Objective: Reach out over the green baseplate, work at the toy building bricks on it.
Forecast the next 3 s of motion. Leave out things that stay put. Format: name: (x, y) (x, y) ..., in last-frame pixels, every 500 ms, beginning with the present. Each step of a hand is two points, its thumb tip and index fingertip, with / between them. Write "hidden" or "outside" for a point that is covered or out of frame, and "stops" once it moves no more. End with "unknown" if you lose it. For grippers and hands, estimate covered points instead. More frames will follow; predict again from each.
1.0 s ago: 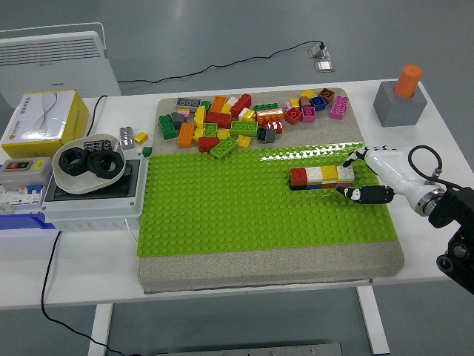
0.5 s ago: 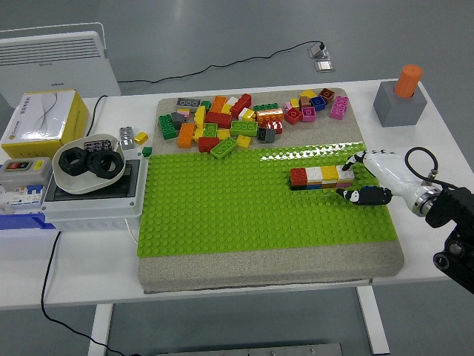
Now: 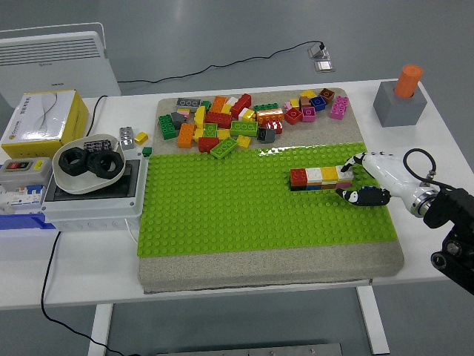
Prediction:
white and black robot hand: (336, 191)/(342, 171) (338, 192)/(341, 171) (339, 188)/(344, 168) (363, 179)/(368, 159) (372, 185)/(376, 165) (370, 189)/(374, 169) (376, 197)/(375, 174)

